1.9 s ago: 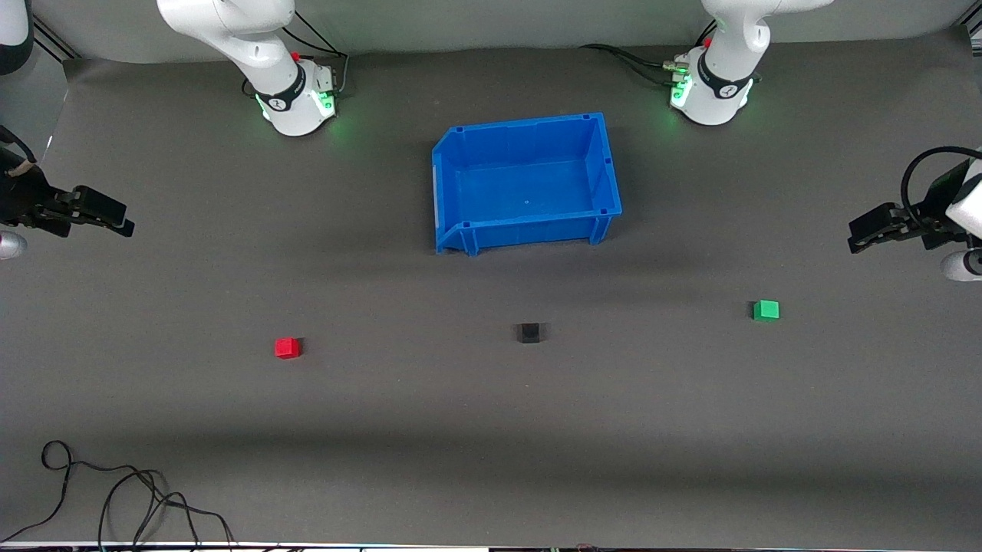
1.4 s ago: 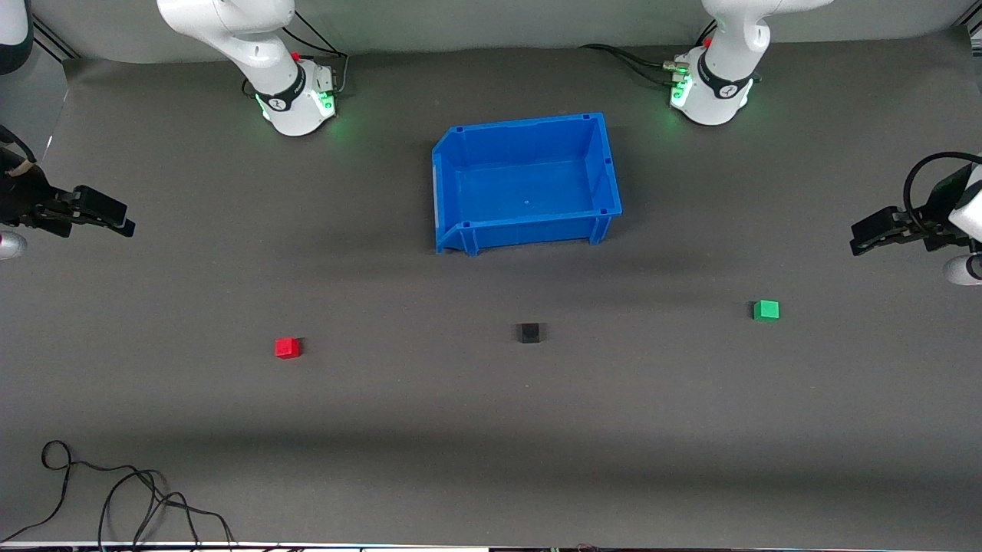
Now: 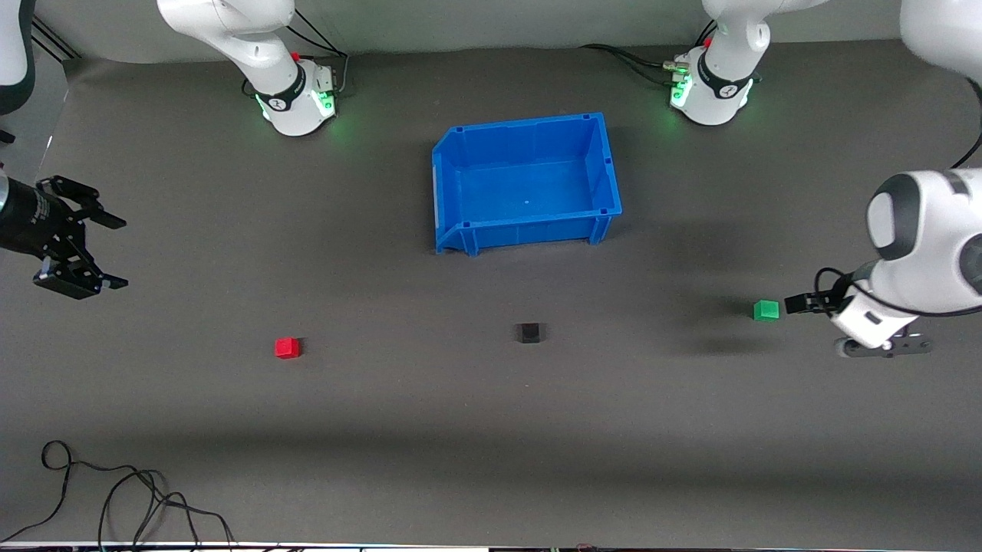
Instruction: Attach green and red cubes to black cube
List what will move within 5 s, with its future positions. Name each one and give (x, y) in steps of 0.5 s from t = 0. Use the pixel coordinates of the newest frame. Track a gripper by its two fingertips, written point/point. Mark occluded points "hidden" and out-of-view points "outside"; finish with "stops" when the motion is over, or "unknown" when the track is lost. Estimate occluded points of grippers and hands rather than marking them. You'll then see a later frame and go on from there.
red cube: (287, 348) (287, 348) (287, 348) (287, 348) (287, 348) (287, 349) (287, 350) (286, 353) (307, 352) (360, 342) (416, 335)
green cube: (766, 310) (766, 310) (766, 310) hidden hidden hidden hidden (758, 321) (727, 331) (675, 343) (633, 345)
robot's left gripper: (792, 309)/(841, 305) (771, 308)/(817, 310) (751, 310)/(790, 313) (744, 310)/(786, 314) (748, 314)/(783, 317) (750, 314)/(775, 316) (755, 318)/(773, 319) (760, 326)/(778, 323) (724, 342)/(736, 329) (678, 357)/(682, 339) (621, 360)/(620, 342)
robot's right gripper: (122, 228)/(123, 283) (165, 261)/(163, 315) (219, 301)/(214, 349) (260, 328)/(255, 370) (277, 332)/(273, 372) (286, 331)/(283, 371) (285, 332)/(282, 369) (288, 343)/(287, 360) (289, 350)/(287, 367) (353, 338)/(352, 357) (427, 328)/(426, 346)

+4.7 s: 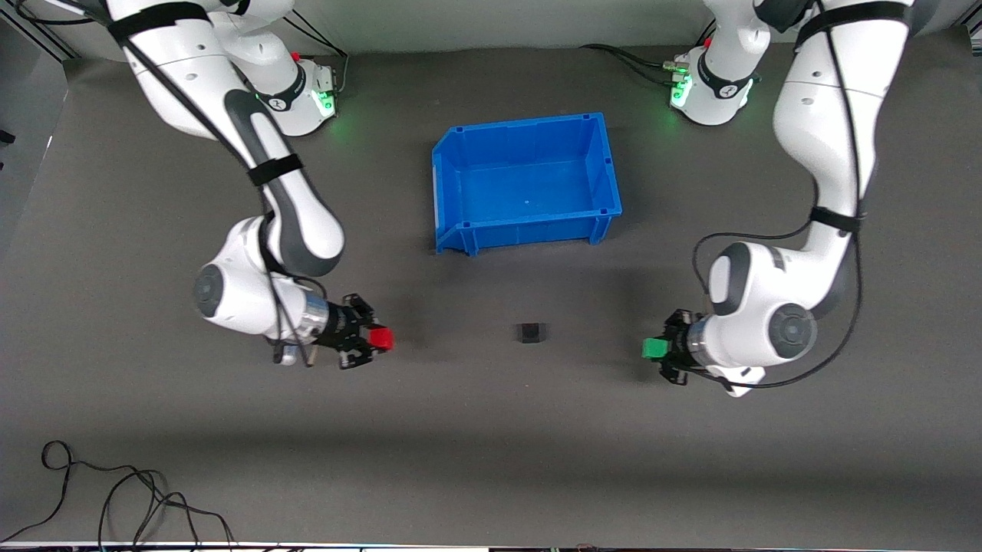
red cube: (381, 339) (438, 332) (493, 325) (507, 326) (511, 330) stops
green cube: (655, 348) (620, 343) (585, 337) (559, 327) (552, 330) stops
robot's left gripper: (654, 360)/(656, 342) (619, 356)/(618, 338) (590, 348)/(586, 331) (559, 338)/(556, 322) (556, 341)/(553, 325) (553, 340)/(549, 324) (550, 338)/(547, 322) (550, 339)/(546, 320) (557, 356)/(551, 316) (621, 356)/(625, 312) (713, 360)/(733, 317)
robot's right gripper: (383, 331)/(383, 350) (452, 327)/(451, 345) (495, 319)/(493, 336) (508, 320)/(507, 337) (511, 325)/(509, 342) (513, 327)/(511, 344) (515, 329)/(513, 348) (513, 320)/(511, 360) (454, 309)/(458, 354) (349, 292)/(370, 336) (241, 258)/(278, 293)

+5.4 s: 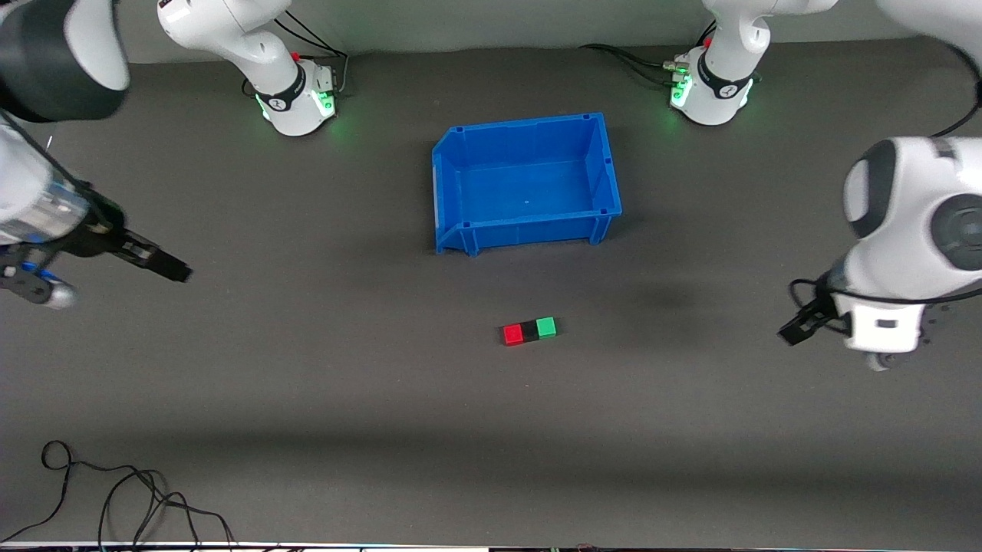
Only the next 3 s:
robot's left gripper: (786, 332)/(825, 298) (867, 277)/(920, 254) (872, 260)/(936, 248) (863, 253)/(929, 244) (849, 256)/(912, 251) (852, 245)/(918, 245) (866, 240)/(935, 240)
robot's right gripper: (142, 251)/(188, 276) (62, 248)/(120, 255) (54, 250)/(114, 250) (53, 249)/(113, 250) (63, 241)/(122, 242) (75, 240)/(131, 239) (74, 239)/(131, 238)

